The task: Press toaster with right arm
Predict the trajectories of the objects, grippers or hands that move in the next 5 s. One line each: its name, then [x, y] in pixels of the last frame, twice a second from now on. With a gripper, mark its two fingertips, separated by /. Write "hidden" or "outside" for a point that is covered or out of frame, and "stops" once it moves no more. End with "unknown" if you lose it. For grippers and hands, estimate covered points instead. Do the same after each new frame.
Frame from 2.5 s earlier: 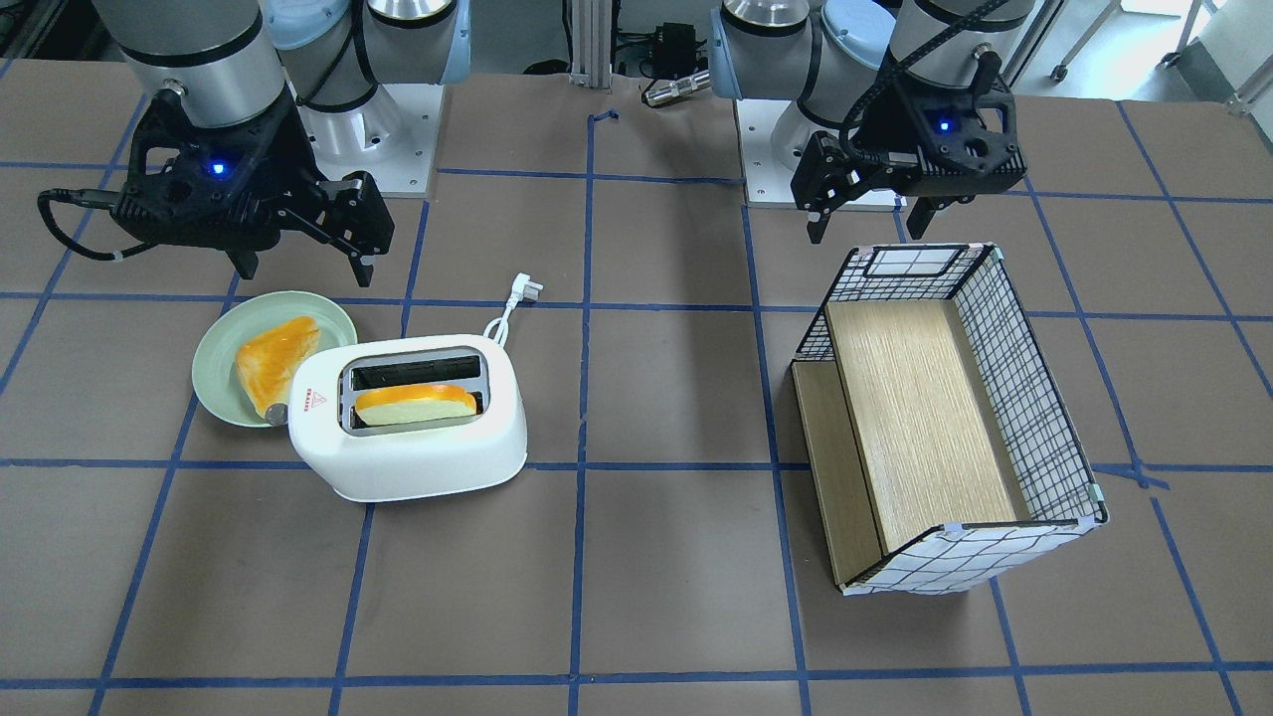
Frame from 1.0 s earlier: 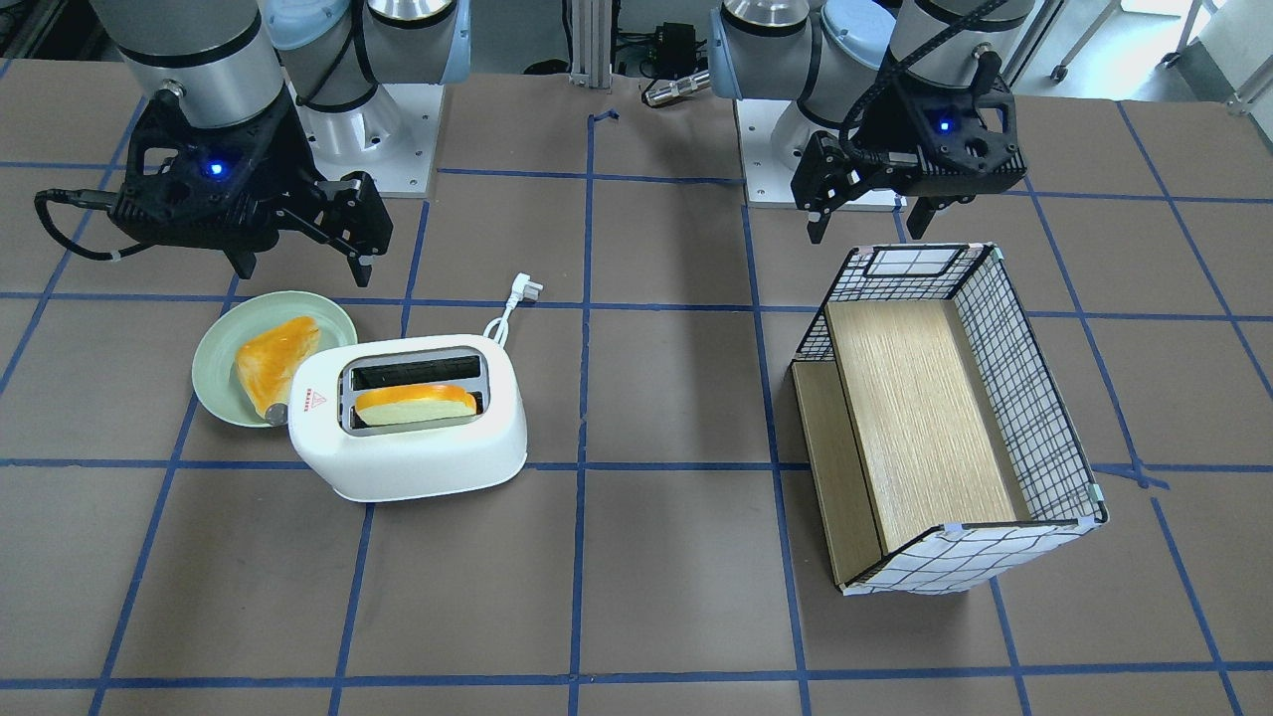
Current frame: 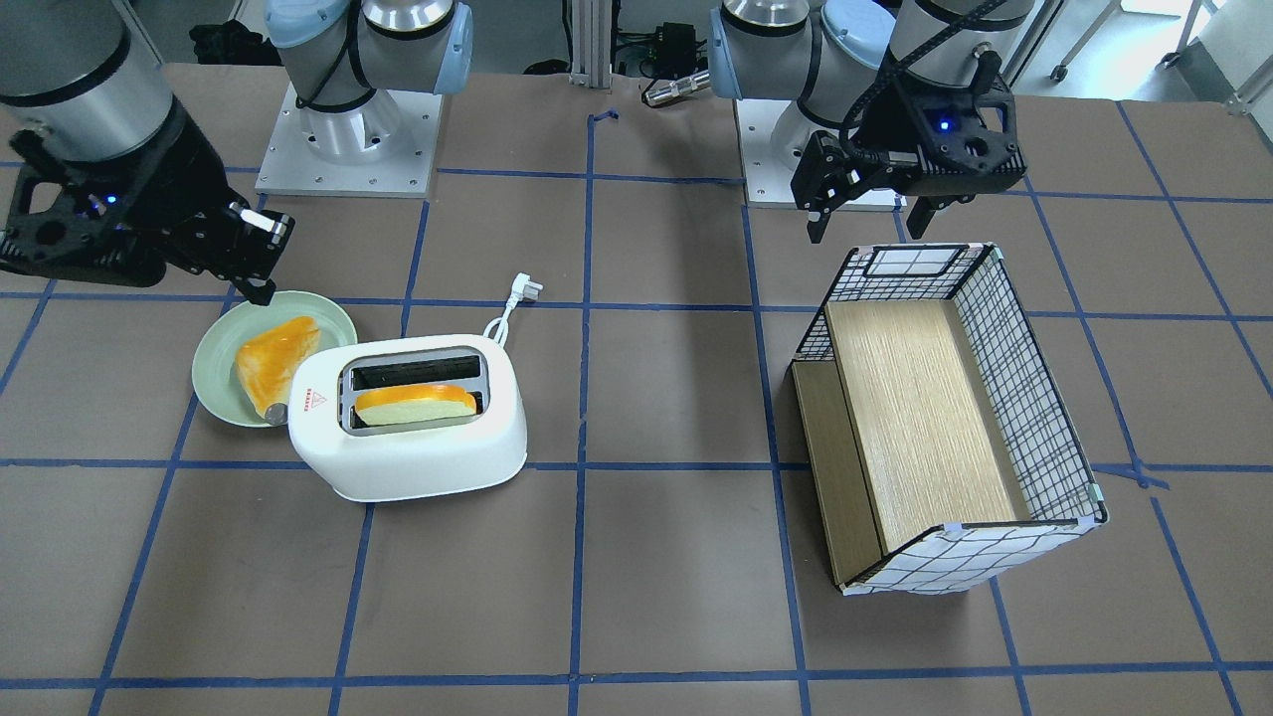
robot's right gripper: [266, 297]/[265, 297] [242, 354]/[241, 354] [268, 391]/[268, 391] [264, 404]/[264, 404] [261, 406]/[261, 406] [269, 406]/[268, 406] [273, 404]/[273, 404] [278, 407]/[278, 407] stops

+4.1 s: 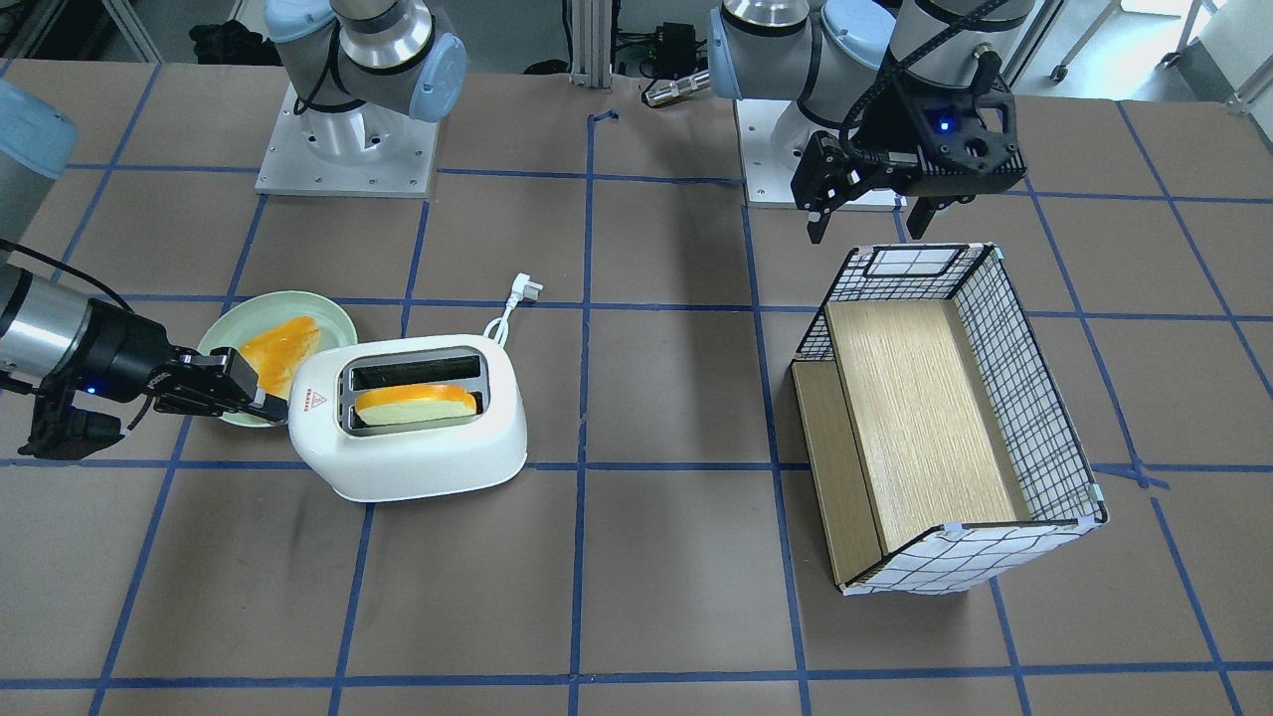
robot's right gripper: [282, 411]/[282, 412] [282, 413]/[281, 413] [282, 414]/[282, 415] [286, 420]/[286, 420] [295, 429]/[295, 429] [302, 432]/[302, 432] [295, 426]/[295, 426] [273, 389]/[273, 389] [212, 335]/[212, 335] [201, 263]/[200, 263] [303, 272]/[302, 272]

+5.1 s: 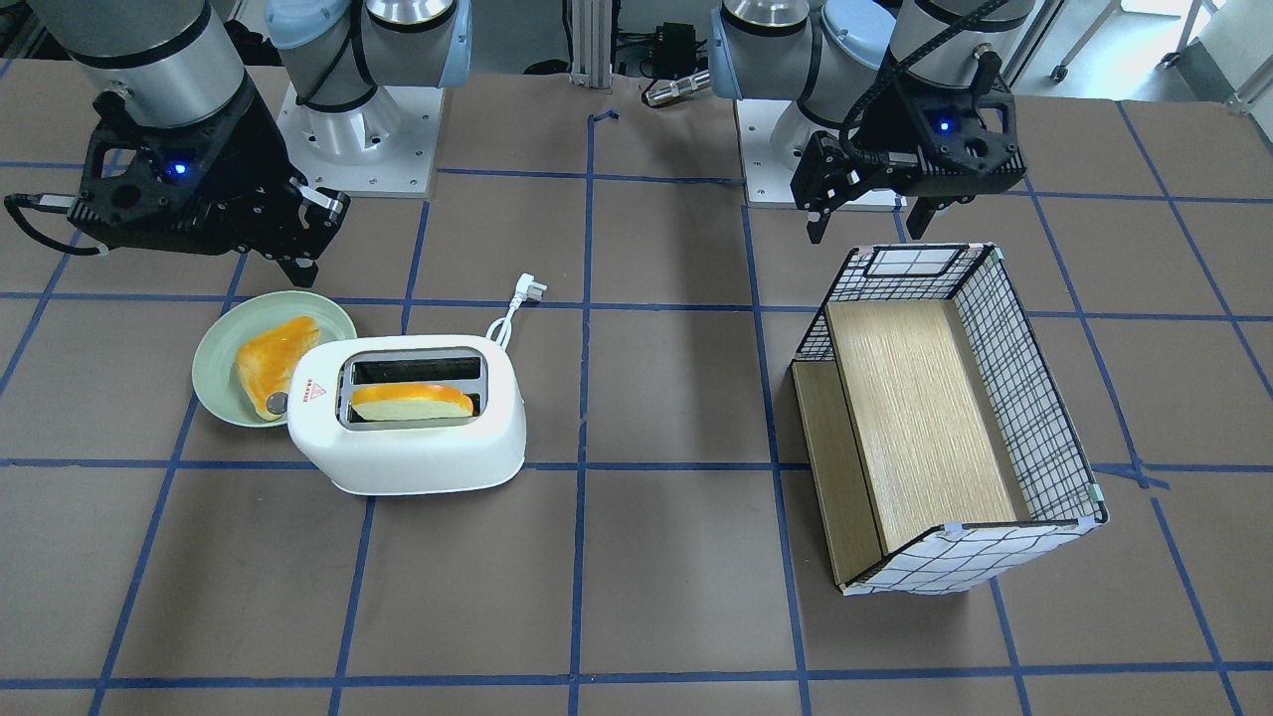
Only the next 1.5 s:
robot's right gripper: [304, 279]/[303, 279] [282, 296]/[282, 296] [298, 289]/[298, 289] [317, 291]/[278, 287]

